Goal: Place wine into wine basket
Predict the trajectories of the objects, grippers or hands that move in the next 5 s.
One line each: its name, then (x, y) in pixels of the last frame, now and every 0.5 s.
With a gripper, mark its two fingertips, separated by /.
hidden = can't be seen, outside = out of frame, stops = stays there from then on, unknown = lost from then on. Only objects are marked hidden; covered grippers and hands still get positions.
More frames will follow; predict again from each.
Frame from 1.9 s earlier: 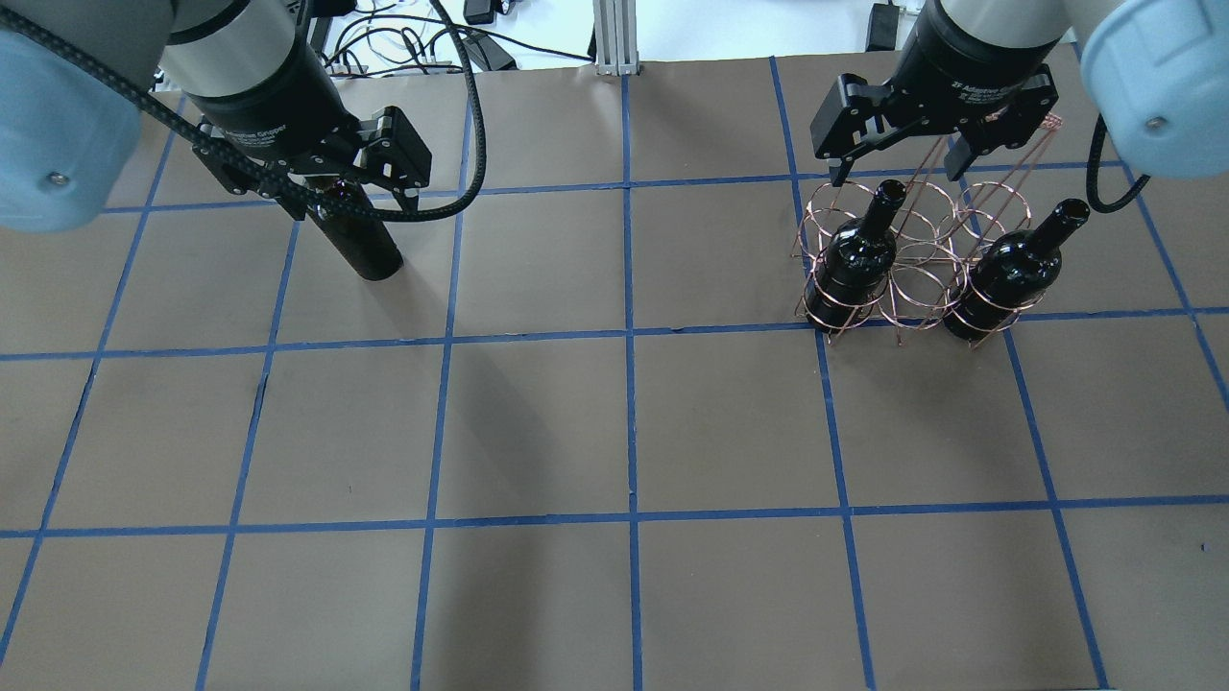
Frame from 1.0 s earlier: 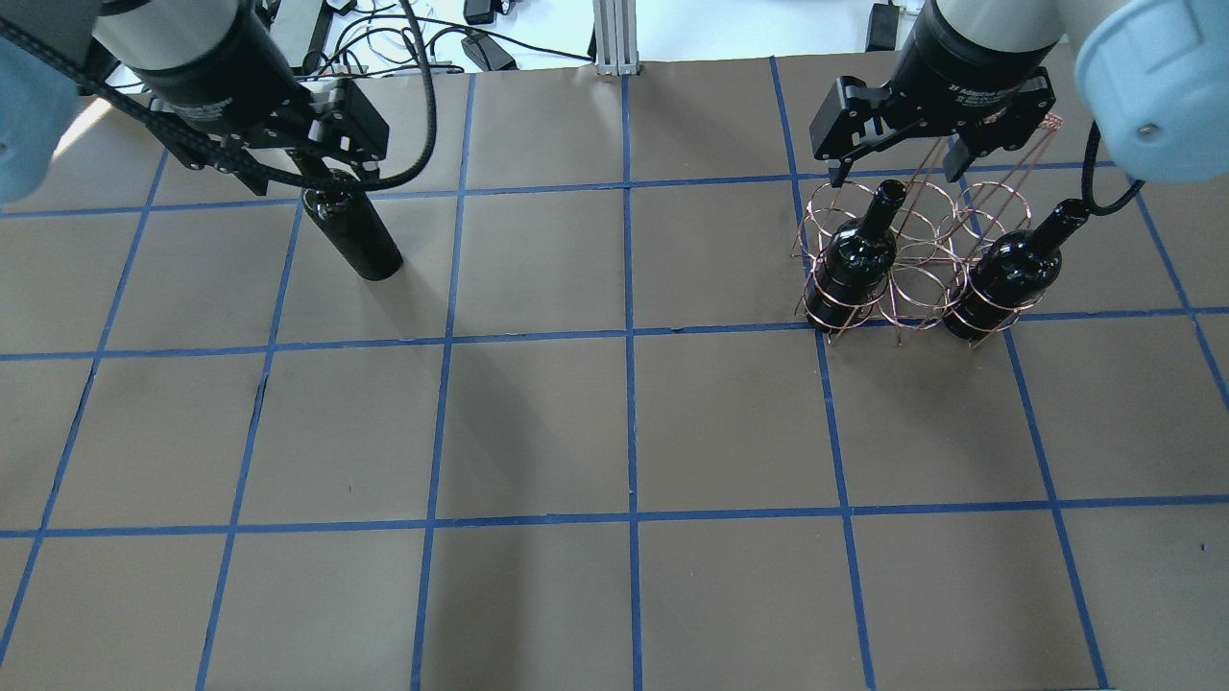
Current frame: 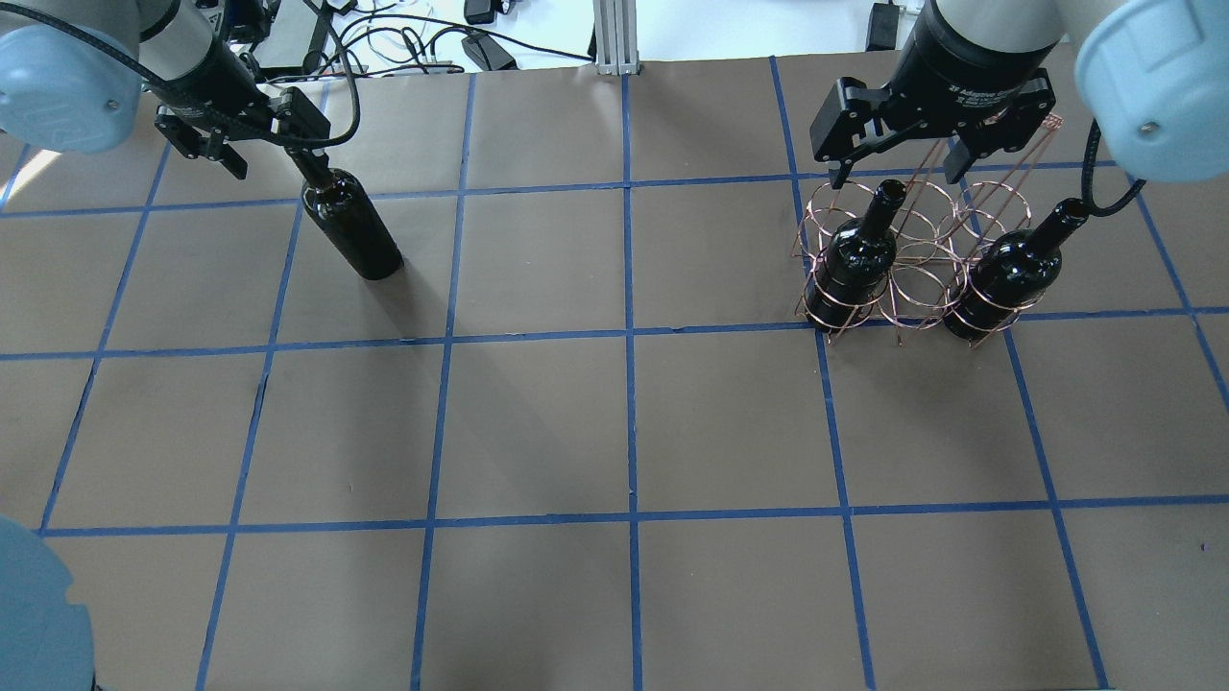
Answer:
dark wine bottle: (348, 217) (348, 217) (345, 215) (349, 237) (359, 284) (432, 363) (496, 381) (509, 375) stops
robot's left gripper: (245, 170)/(320, 163) (275, 163)/(347, 161) (289, 168)/(331, 169) (284, 170)/(310, 171) (292, 221)/(321, 217) (398, 333)/(429, 326) (456, 345)/(486, 338) (470, 341)/(499, 334) (455, 339)/(513, 324) (401, 289)/(499, 265) (363, 251)/(468, 236)

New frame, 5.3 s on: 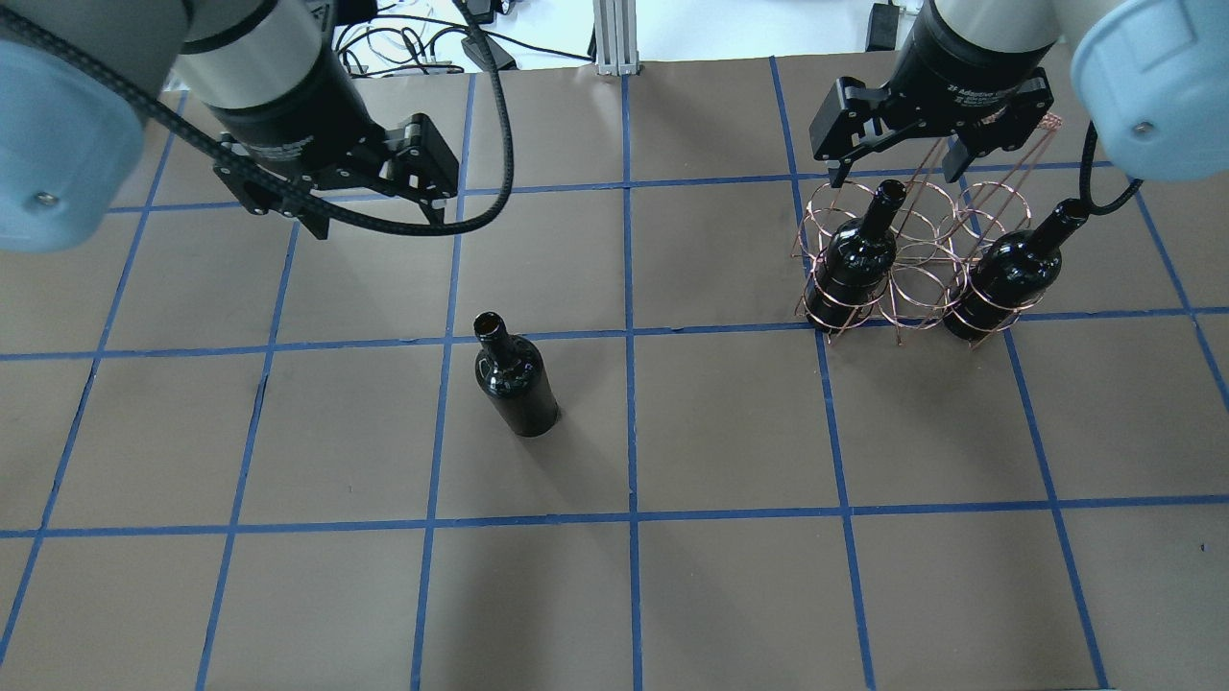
robot's left gripper: (330, 229)/(434, 219) (281, 210)/(386, 205) (279, 210)/(384, 205) (279, 209)/(384, 205) (269, 203)/(375, 198) (234, 184)/(342, 175) (221, 175)/(328, 162) (214, 172)/(320, 157) (202, 170)/(308, 153) stops
robot's right gripper: (837, 179)/(943, 174) (819, 180)/(926, 177) (669, 211)/(776, 215) (513, 277)/(614, 291) (463, 316)/(555, 336) (457, 318)/(546, 337) (461, 324)/(544, 341) (475, 332)/(533, 344) (484, 342)/(522, 349) (485, 346)/(515, 351) (499, 329)/(531, 336)

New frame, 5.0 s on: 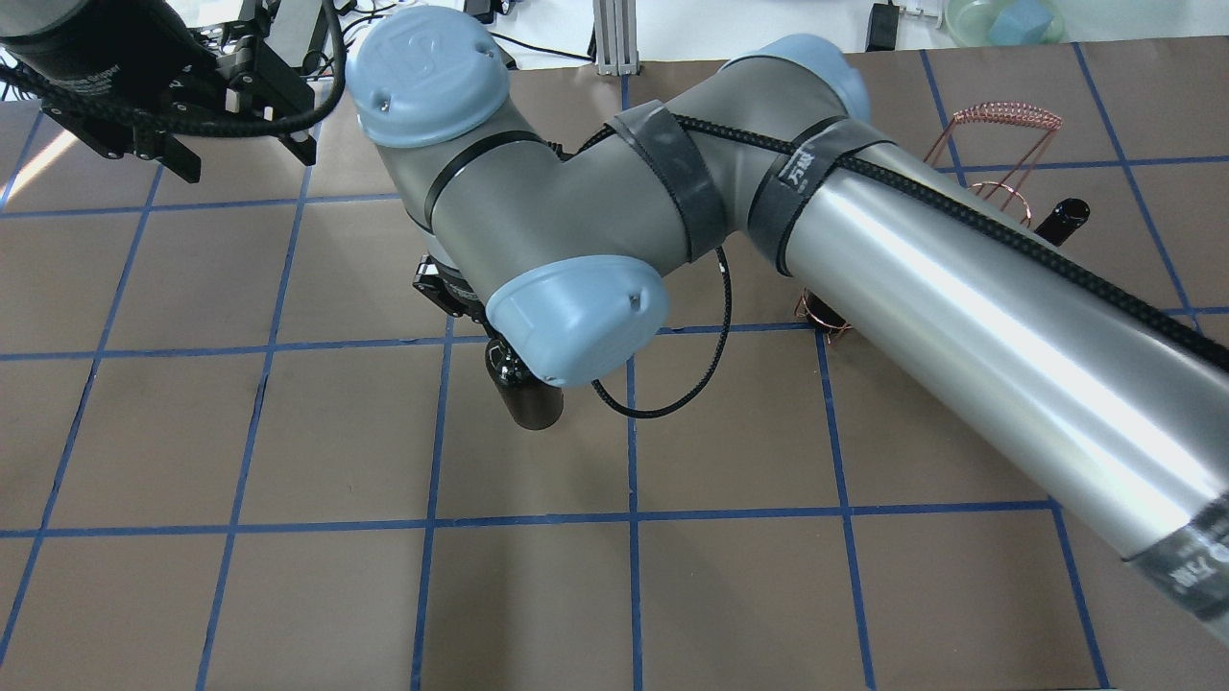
dark wine bottle: (522, 372) (673, 340) (853, 301) (965, 255) (988, 222) (972, 209) (965, 221) (958, 232) (949, 247) (942, 259) (938, 263)
robot's left gripper: (202, 172)/(308, 155) (199, 172)/(306, 156) (228, 194)/(334, 180) (289, 245)/(396, 246) (206, 198)/(314, 182) (208, 215)/(312, 190) (233, 234)/(332, 222) (187, 205)/(293, 205) (169, 197)/(279, 193) (199, 191)/(305, 177) (193, 189)/(299, 182)
robot's right gripper: (498, 330)/(530, 336) (639, 279)/(675, 286) (862, 239)/(905, 243) (1006, 184)/(1050, 188) (1017, 142)/(1057, 143) (999, 141)/(1037, 142) (989, 157)/(1026, 158) (983, 169)/(1019, 170) (969, 186)/(1003, 187) (962, 198)/(995, 199) (959, 205)/(992, 206)

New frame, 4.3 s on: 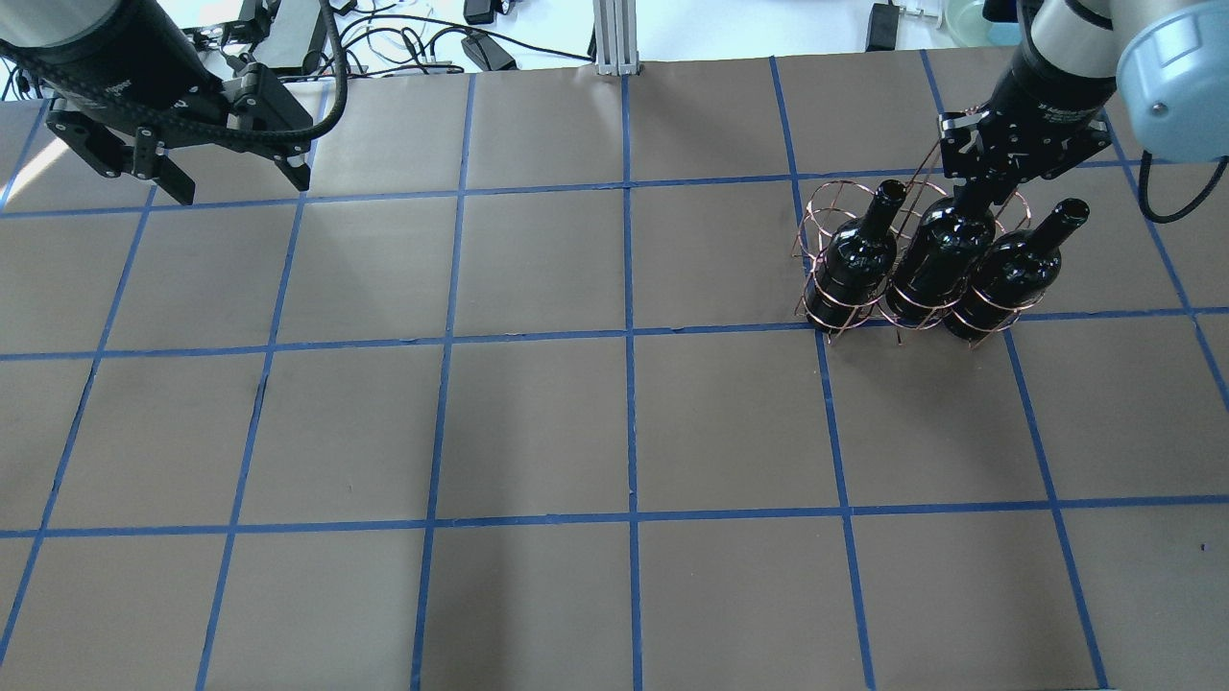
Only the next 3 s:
robot's right gripper: (963, 195)/(997, 196) (960, 201)/(993, 202) (958, 207)/(991, 208) (953, 209)/(990, 210) (931, 174)/(1027, 178) (851, 170)/(960, 175) (820, 196)/(931, 196)

